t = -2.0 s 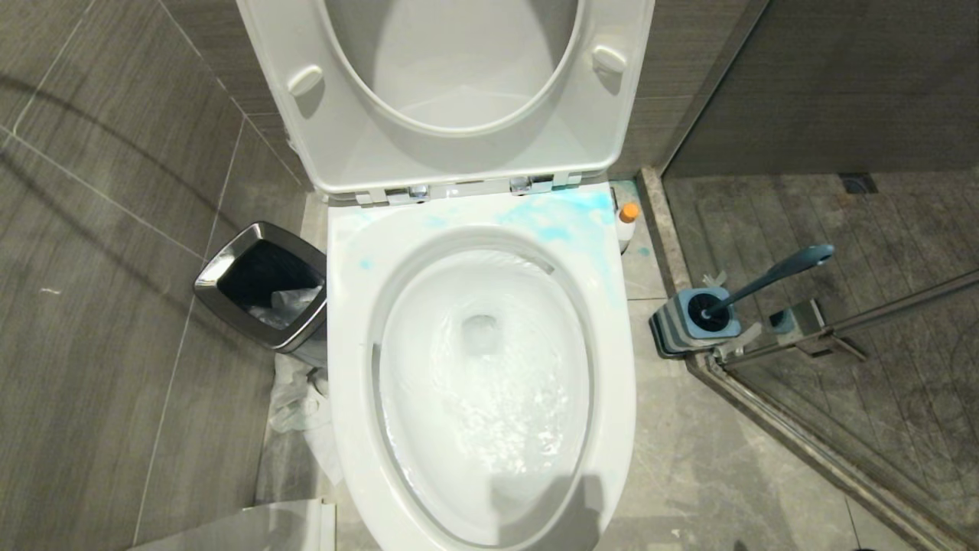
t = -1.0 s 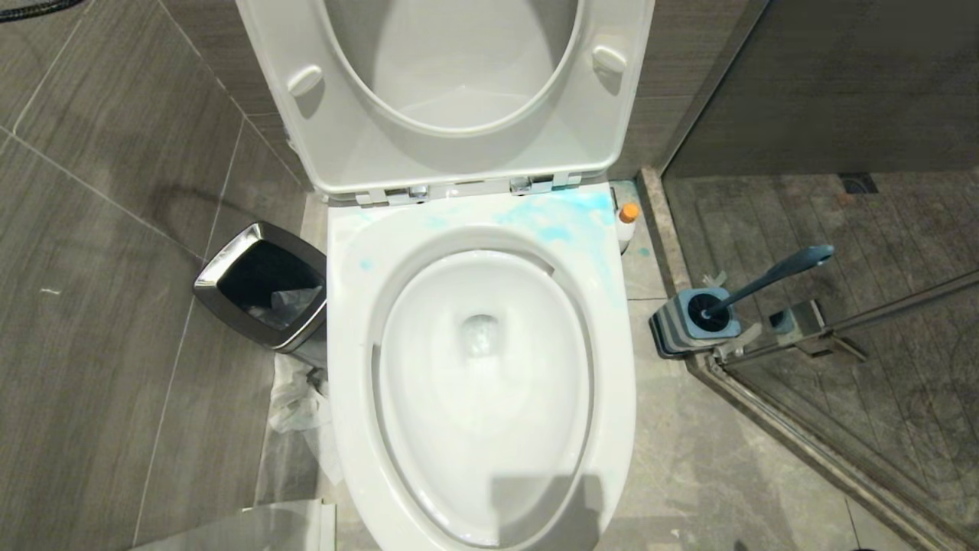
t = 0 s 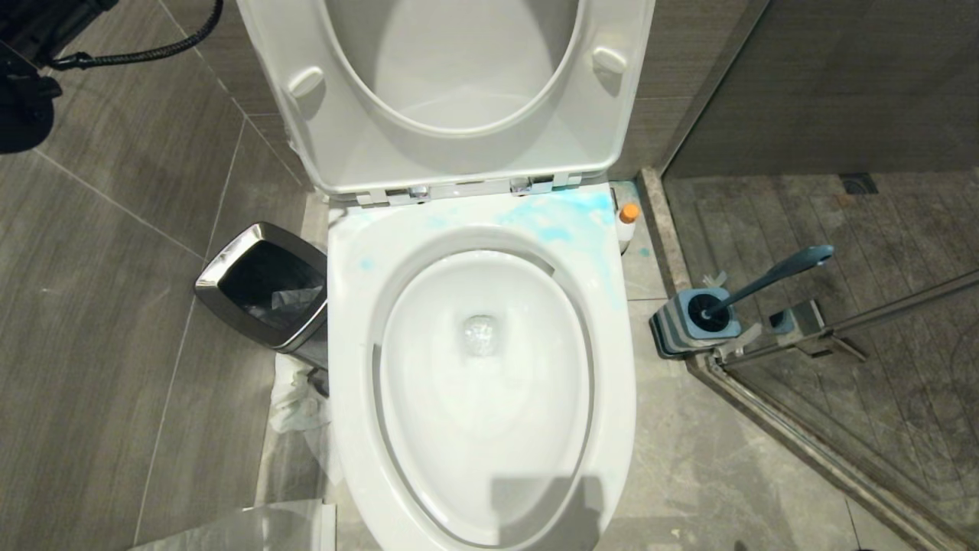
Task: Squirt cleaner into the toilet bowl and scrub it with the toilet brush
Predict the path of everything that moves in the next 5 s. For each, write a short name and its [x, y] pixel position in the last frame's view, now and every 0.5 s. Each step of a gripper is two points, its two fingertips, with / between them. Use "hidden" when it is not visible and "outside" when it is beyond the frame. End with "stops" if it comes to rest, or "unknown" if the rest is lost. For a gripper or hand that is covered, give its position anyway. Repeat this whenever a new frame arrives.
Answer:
white toilet lid: [453, 73] [454, 75] [453, 77] [460, 80] [462, 84] [464, 93] [470, 106] [472, 123] [485, 281] [491, 363] [489, 377]
white toilet seat: [451, 86] [452, 88] [451, 90] [459, 95] [473, 148] [479, 209] [483, 252] [485, 279] [488, 340] [491, 376] [489, 383]
robot's left gripper: outside outside outside [123, 55]/[120, 51] [113, 44]/[110, 39] [116, 54]/[114, 49] [175, 47]/[174, 43] [324, 92]/[325, 92] [415, 256]/[415, 256] [413, 355]/[414, 355] [429, 386]/[430, 386]

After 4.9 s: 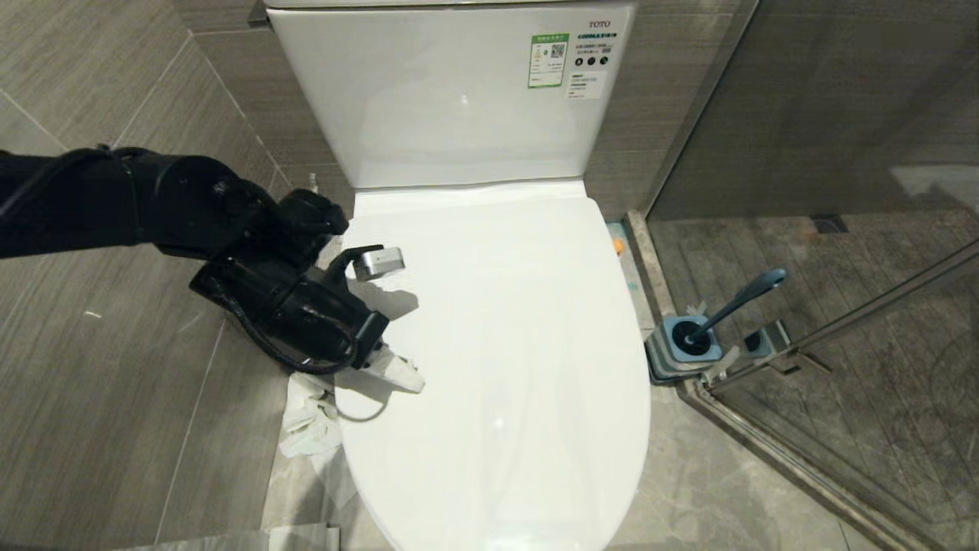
robot's left gripper: [422, 384]/[423, 384] [447, 409]/[448, 409] [428, 372]/[429, 372] [265, 286]/[267, 286] [169, 131]/[172, 131] outside outside outside outside stops

